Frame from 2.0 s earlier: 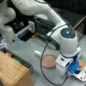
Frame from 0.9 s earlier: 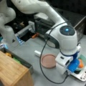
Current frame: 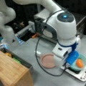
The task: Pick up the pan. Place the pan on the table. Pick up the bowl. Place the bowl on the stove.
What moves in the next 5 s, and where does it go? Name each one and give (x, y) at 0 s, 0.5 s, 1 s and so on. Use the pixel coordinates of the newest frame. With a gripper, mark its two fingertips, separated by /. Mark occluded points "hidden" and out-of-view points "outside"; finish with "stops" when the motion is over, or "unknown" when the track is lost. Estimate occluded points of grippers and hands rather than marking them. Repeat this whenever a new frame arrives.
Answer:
gripper: (65, 65)/(73, 56) (58, 59)/(67, 51) (53, 57)/(61, 49) (47, 55)/(54, 48) (43, 55)/(51, 48) (41, 55)/(49, 48) (39, 54)/(46, 47) (37, 54)/(44, 48) (36, 56)/(43, 50) (35, 59)/(42, 53) (36, 60)/(42, 53)

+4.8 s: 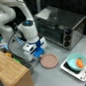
pink pan with white handle: (48, 60) (48, 60) (48, 60) (48, 60) (48, 60) (48, 60) (48, 60) (47, 58) (47, 56) (47, 53) (48, 51)
gripper: (36, 60)/(42, 53) (36, 59)/(42, 53) (35, 58)/(42, 52) (35, 58)/(42, 52) (37, 57)/(41, 53) (39, 56)/(40, 54) (39, 56)/(40, 54) (38, 54)/(40, 53) (37, 52)/(38, 50) (36, 49)/(38, 48) (38, 46)/(40, 45)

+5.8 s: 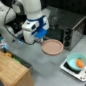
pink pan with white handle: (51, 46) (52, 44) (53, 46) (58, 55) (60, 63) (61, 70) (63, 78) (63, 81) (63, 83) (63, 85) (63, 85)
gripper: (39, 42)/(41, 40) (40, 39)/(41, 38) (40, 41)/(42, 39) (43, 49)/(45, 47) (45, 54)/(47, 52) (45, 64)/(47, 61) (47, 70)/(49, 68) (50, 77)/(52, 74) (50, 79)/(52, 76) (51, 82)/(52, 80) (51, 84)/(52, 82)

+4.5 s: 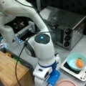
gripper: (51, 82)/(52, 80) (51, 84)/(52, 82) (51, 85)/(52, 82) (51, 85)/(52, 83) (51, 85)/(52, 82) outside/(55, 79) outside/(55, 78) outside/(55, 76) (47, 78)/(55, 68) (45, 70)/(53, 61) (43, 62)/(52, 52)

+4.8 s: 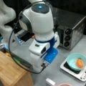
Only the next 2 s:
gripper: (44, 66)/(52, 56) (42, 55)/(51, 47) (39, 50)/(48, 42) (36, 46)/(44, 39) (34, 44)/(42, 37)

